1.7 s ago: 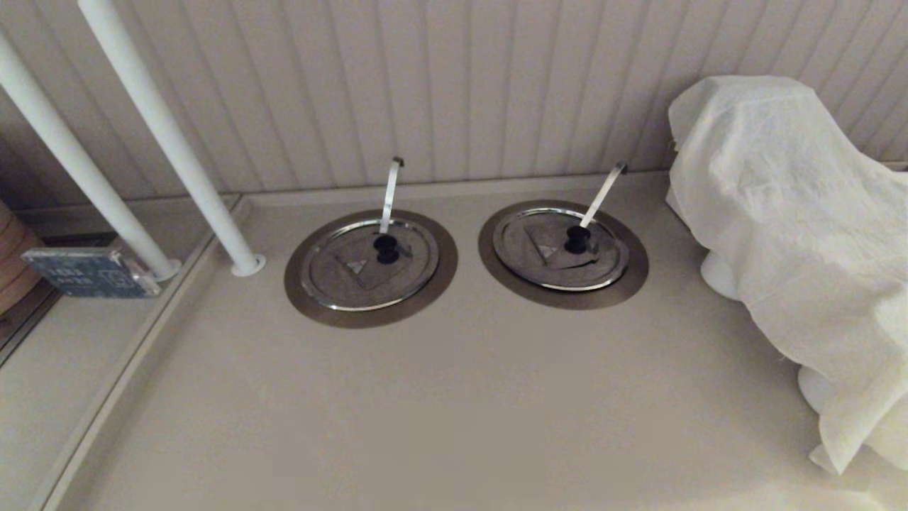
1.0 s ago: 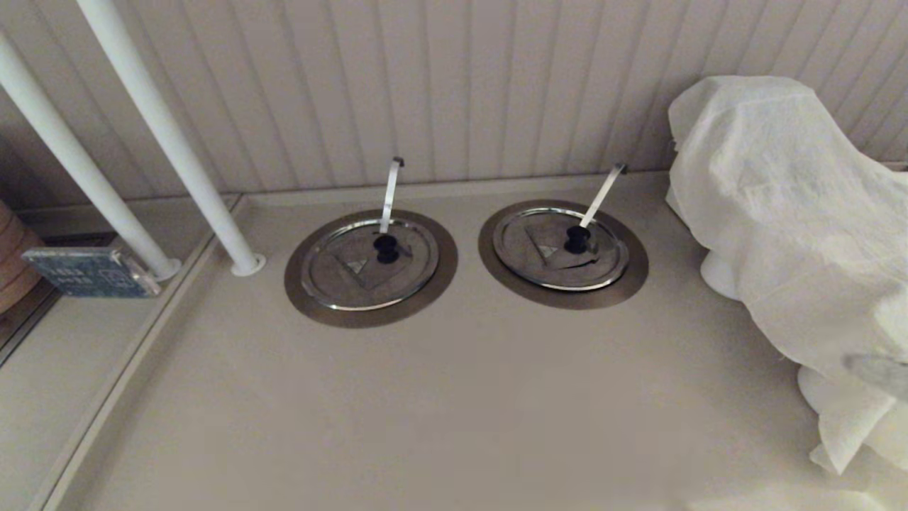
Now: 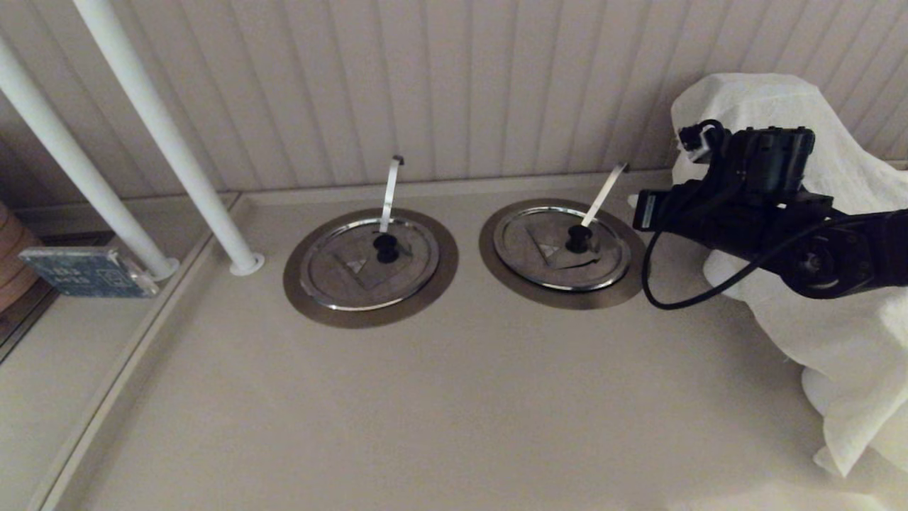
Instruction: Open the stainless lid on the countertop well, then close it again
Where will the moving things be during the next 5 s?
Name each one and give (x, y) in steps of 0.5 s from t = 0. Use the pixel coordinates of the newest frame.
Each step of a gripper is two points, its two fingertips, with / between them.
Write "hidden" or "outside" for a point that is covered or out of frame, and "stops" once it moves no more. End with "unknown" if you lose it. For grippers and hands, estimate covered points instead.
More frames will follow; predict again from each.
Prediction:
robot's right gripper: (635, 198)/(636, 198) (621, 191)/(622, 191) (601, 212)/(602, 212) (581, 216)/(614, 215) (566, 217)/(612, 216) (551, 226)/(600, 225) (547, 229)/(598, 228) (545, 228)/(597, 228) stops

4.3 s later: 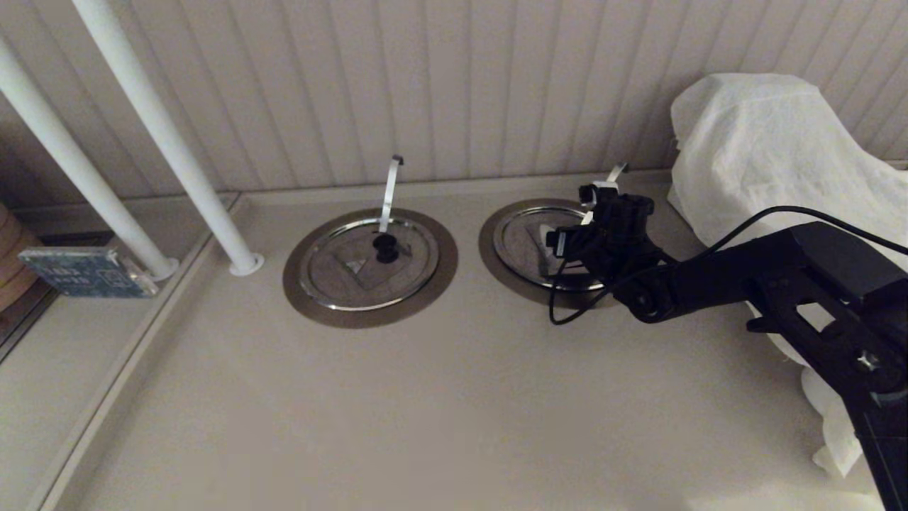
hinged stainless lid with black knob: (567, 246) (567, 246) (567, 244) (567, 241) (565, 237) (559, 233) (552, 231) (543, 231) (531, 233) (519, 238) (515, 241)
robot's right gripper: (542, 227)/(593, 227) (539, 227)/(591, 227) (537, 224)/(588, 226) (535, 221)/(587, 224) (527, 214)/(581, 217) (516, 208)/(570, 210) (509, 208)/(564, 210) (501, 210)/(558, 211) (489, 217)/(546, 217) (475, 219)/(535, 218) (467, 211)/(530, 211)

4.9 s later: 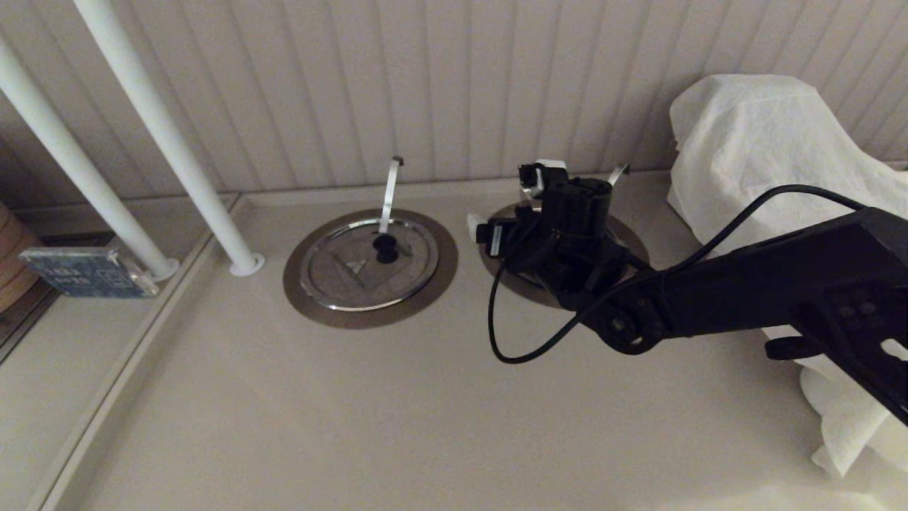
robot's right gripper: (468, 216)/(530, 215) (484, 184)/(550, 187) (585, 172)/(643, 179) (585, 189)/(638, 198) (581, 191)/(631, 200) (571, 194)/(619, 201) (568, 200)/(615, 207) (567, 204)/(614, 210) (585, 204)/(596, 205) (589, 204)/(590, 204) (589, 200)/(590, 200)

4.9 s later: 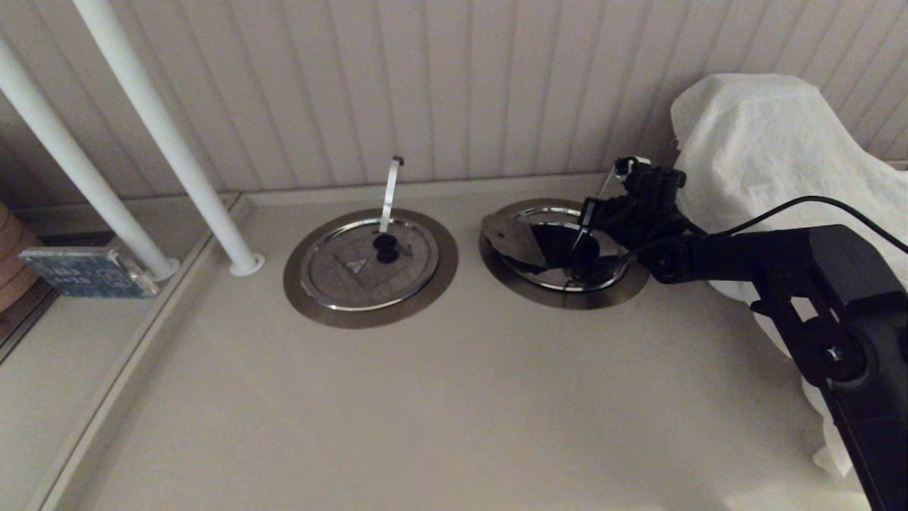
robot's right gripper: (589, 201)/(590, 201) (590, 194)/(591, 194) (590, 185)/(590, 185) (592, 174)/(593, 174) (593, 171)/(594, 171) (592, 172)/(593, 172) (595, 175)/(596, 175) (593, 188)/(606, 189) (579, 192)/(613, 196) (573, 193)/(610, 197) (574, 201)/(609, 204)

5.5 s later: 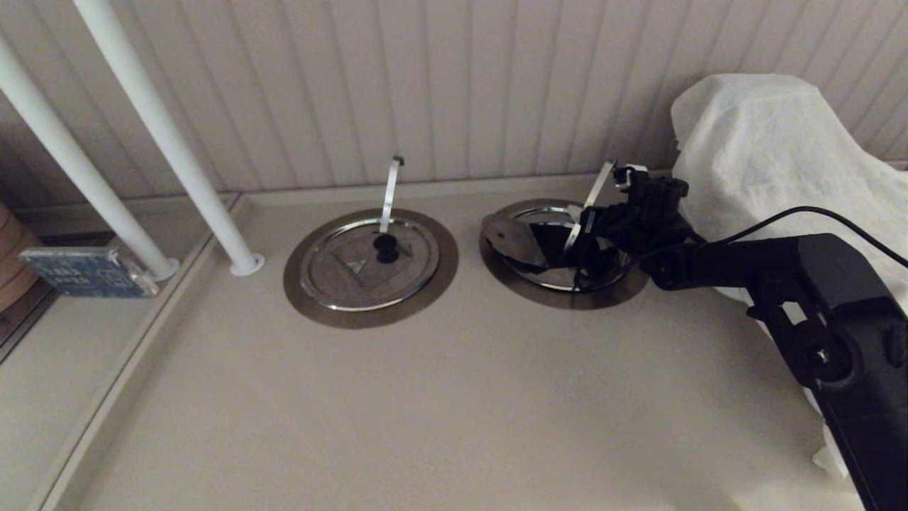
robot's right gripper: (571, 206)/(606, 209) (571, 203)/(606, 206) (582, 205)/(587, 205) (582, 200)/(583, 200) (575, 189)/(576, 189) (571, 185)/(572, 185) (571, 183)/(572, 183) (566, 189)/(567, 189) (577, 195)/(578, 195) (566, 197)/(586, 199) (562, 200)/(595, 201)

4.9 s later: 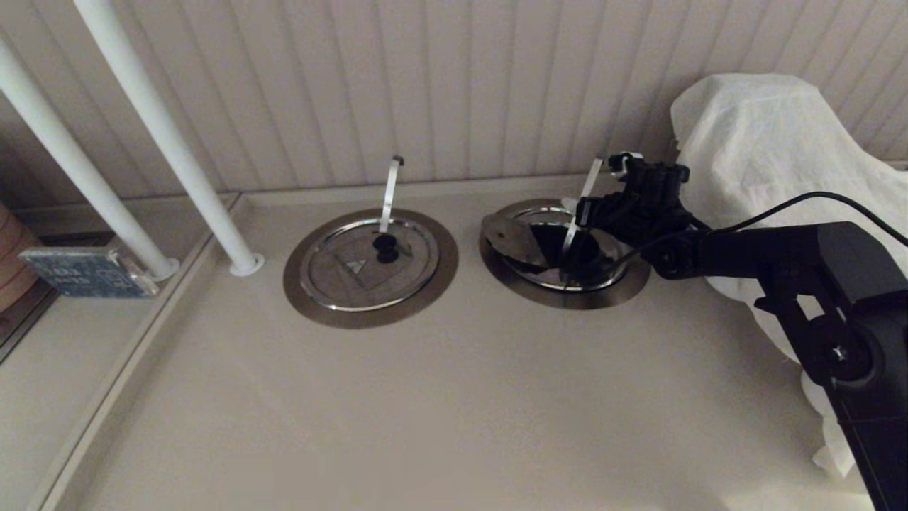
metal ladle with hooked handle: (580, 207) (580, 207) (580, 207) (580, 207) (580, 207) (584, 199) (588, 190) (590, 186) (591, 183) (594, 175) (597, 166)
robot's right gripper: (565, 199)/(596, 201) (563, 203)/(597, 205) (566, 204)/(599, 205) (563, 204)/(597, 205) (564, 202)/(597, 204) (565, 197)/(599, 198) (568, 186)/(603, 188) (566, 176)/(602, 178) (582, 174)/(590, 174) (586, 170)/(587, 170) (590, 150)/(590, 150)

